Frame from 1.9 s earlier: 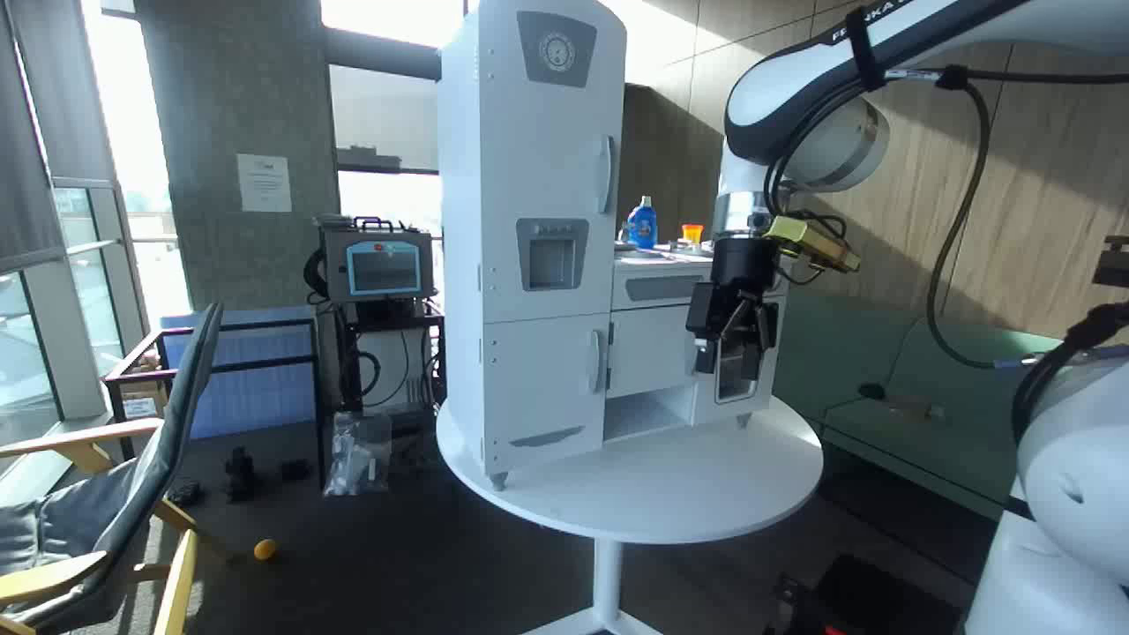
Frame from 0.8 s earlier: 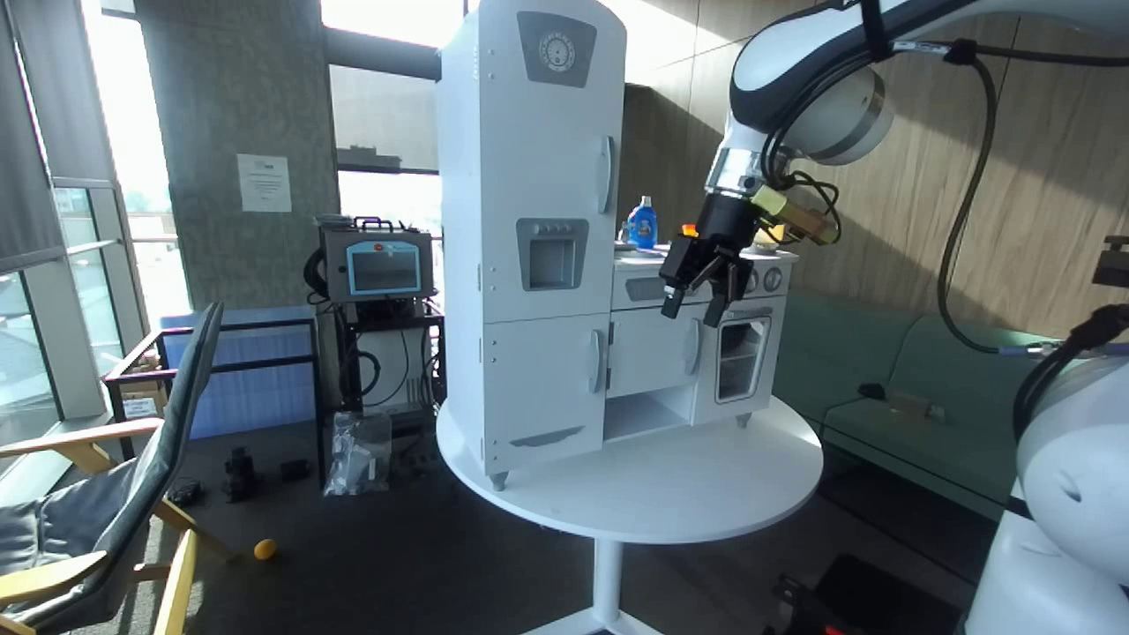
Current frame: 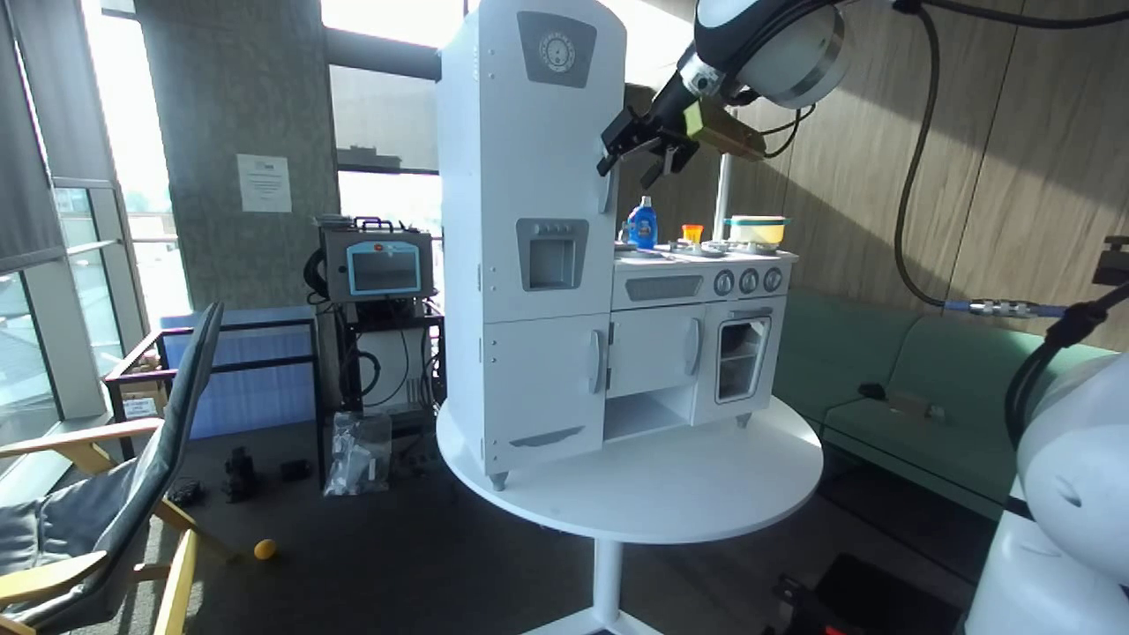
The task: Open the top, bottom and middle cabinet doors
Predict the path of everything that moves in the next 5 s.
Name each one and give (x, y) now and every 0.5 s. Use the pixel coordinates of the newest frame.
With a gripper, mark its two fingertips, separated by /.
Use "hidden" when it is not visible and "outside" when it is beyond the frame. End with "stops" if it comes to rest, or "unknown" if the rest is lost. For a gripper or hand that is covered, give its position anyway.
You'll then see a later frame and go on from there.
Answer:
tall white door with toy dispenser: (550, 157) (550, 157) (550, 157) (555, 154) (550, 153) (541, 153) (512, 155) (471, 158) (436, 160) (407, 160) (397, 159)
gripper: (641, 184)/(601, 173) (624, 159)/(583, 148) (616, 160)/(576, 149) (628, 159)/(590, 146) (630, 185)/(599, 168) (615, 215)/(589, 205) (622, 229)/(613, 216) (632, 236)/(608, 224) (619, 292)/(584, 298) (651, 309)/(616, 321) (638, 316)/(608, 327)

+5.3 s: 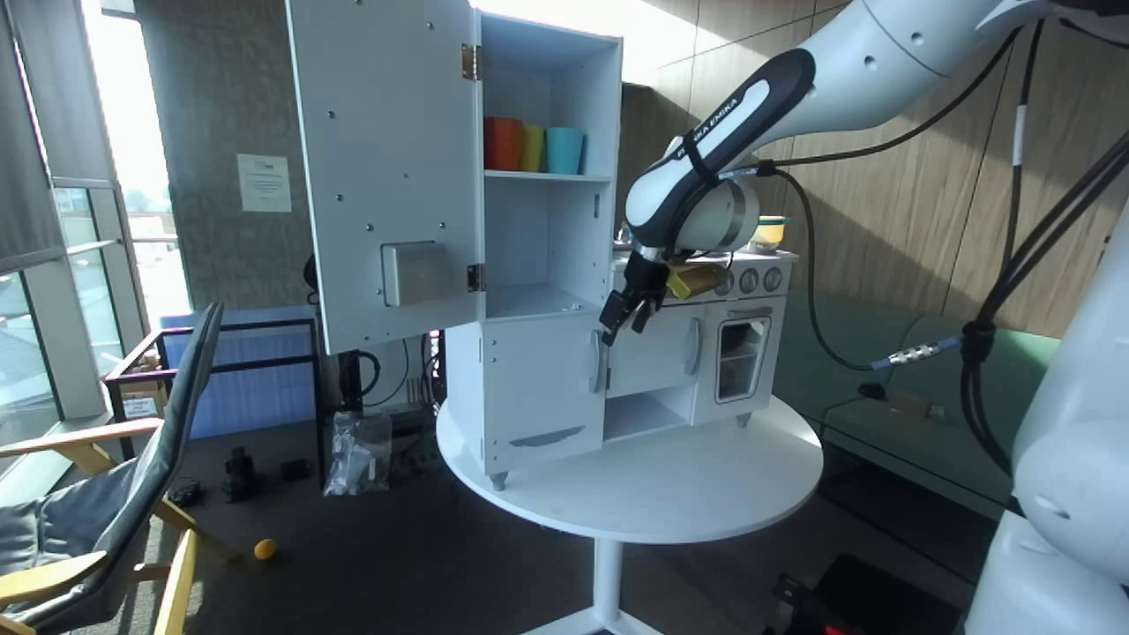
medium white door with gray trim: (545, 392) (545, 392) (545, 392) (548, 395) (549, 402) (542, 412) (530, 422) (502, 430) (464, 436) (430, 434) (422, 432)
gripper: (636, 331)/(609, 344) (628, 357)/(600, 372) (602, 348)/(576, 363) (605, 355)/(584, 370) (643, 380)/(626, 391) (671, 344)/(639, 357) (673, 334)/(636, 352) (641, 345)/(604, 363) (670, 346)/(631, 357) (699, 336)/(657, 340) (718, 332)/(676, 335)

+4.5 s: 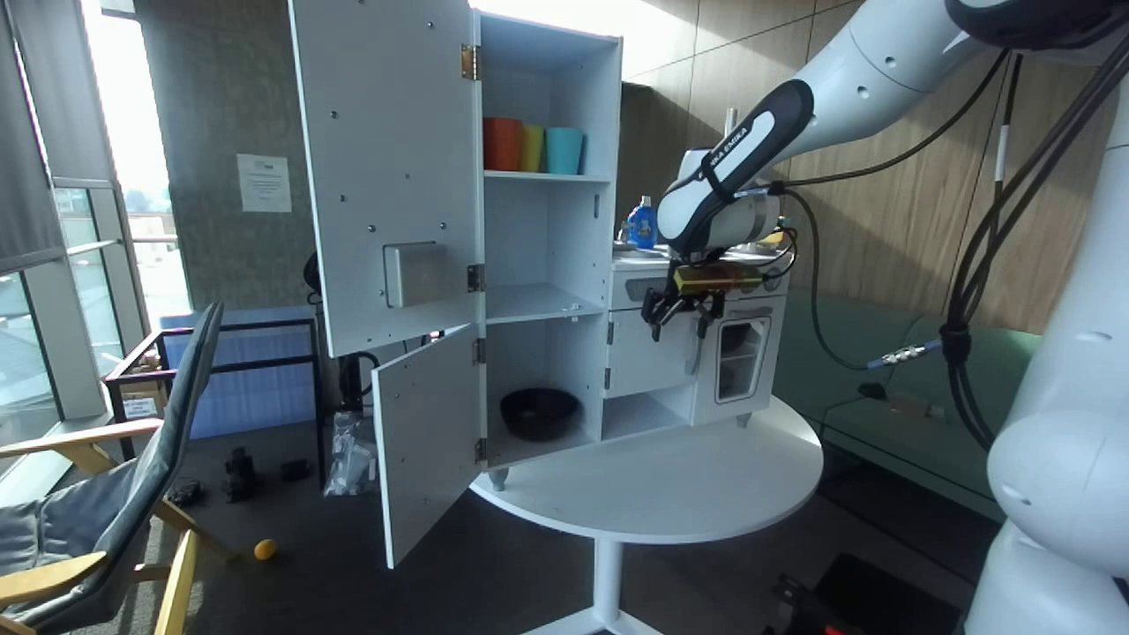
gripper: (700, 336)/(659, 339) (719, 331)/(676, 335) (720, 335)/(679, 341) (726, 343)/(686, 349) (751, 369)/(714, 378) (736, 384)/(703, 394) (726, 370)/(693, 375) (731, 355)/(700, 359) stops

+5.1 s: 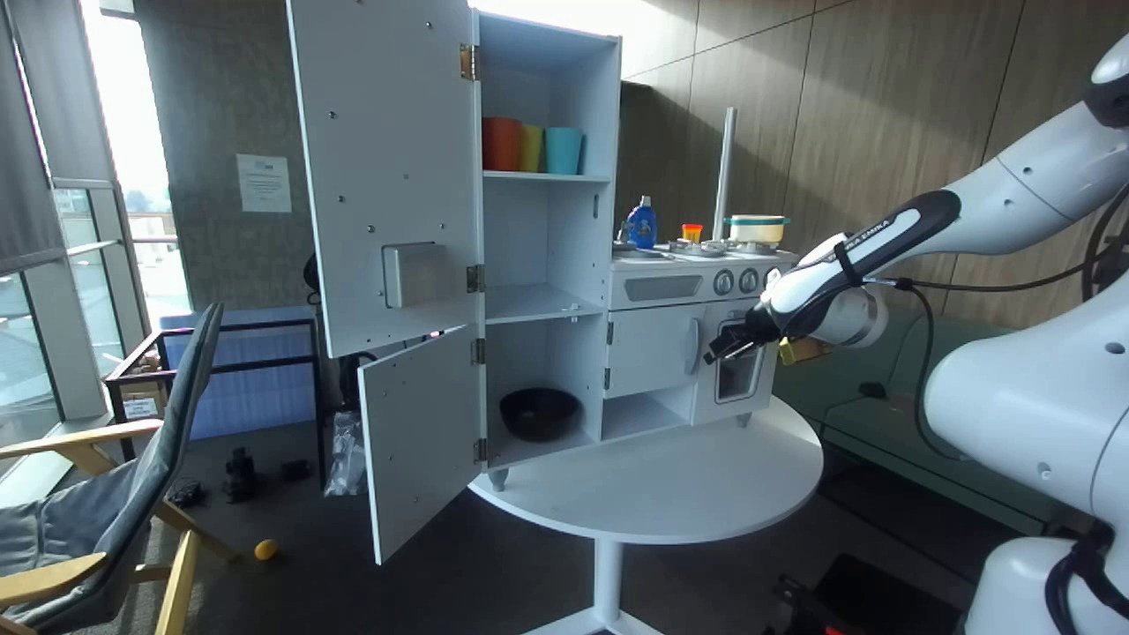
gripper: (733, 354)/(708, 360) (729, 353)/(704, 360) (715, 348)/(694, 358) (689, 337)/(666, 348) (689, 347)/(674, 356) (697, 358)/(692, 363) (702, 361)/(697, 365) (712, 381)/(696, 395) (725, 403)/(699, 418) (784, 422)/(749, 438) (851, 414)/(807, 422)

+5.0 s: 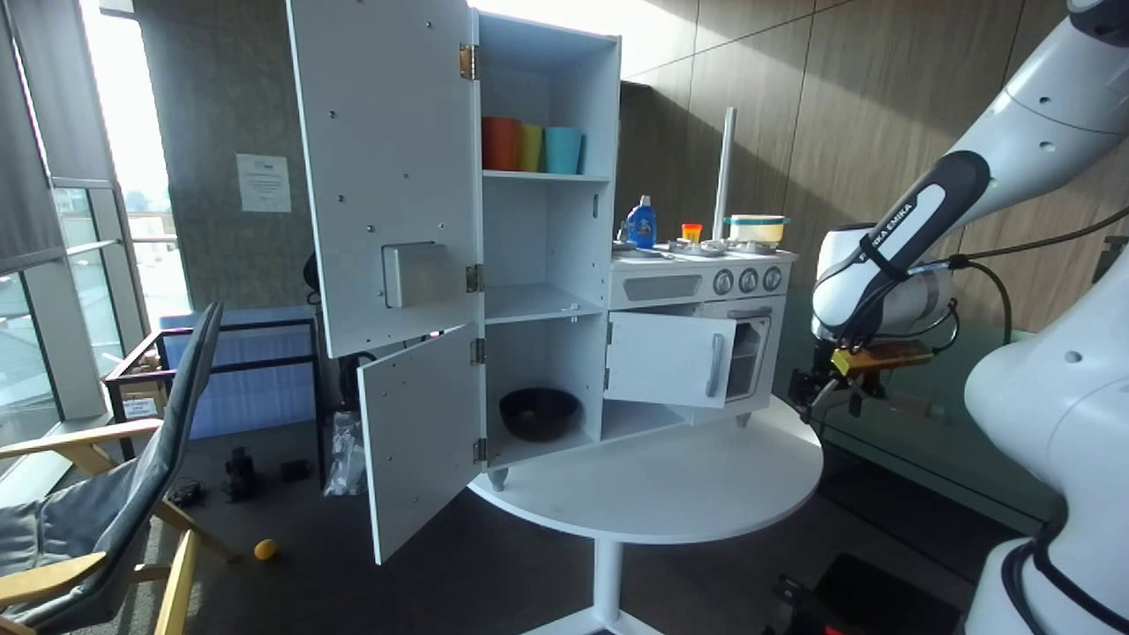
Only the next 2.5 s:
small white cabinet door: (670, 360) (670, 360) (670, 361) (670, 363) (659, 372) (646, 377)
gripper: (851, 414)/(807, 422) (811, 368)/(769, 368) (761, 320)/(721, 319) (749, 326)/(711, 333) (729, 330)/(694, 343) (715, 320)/(683, 333)

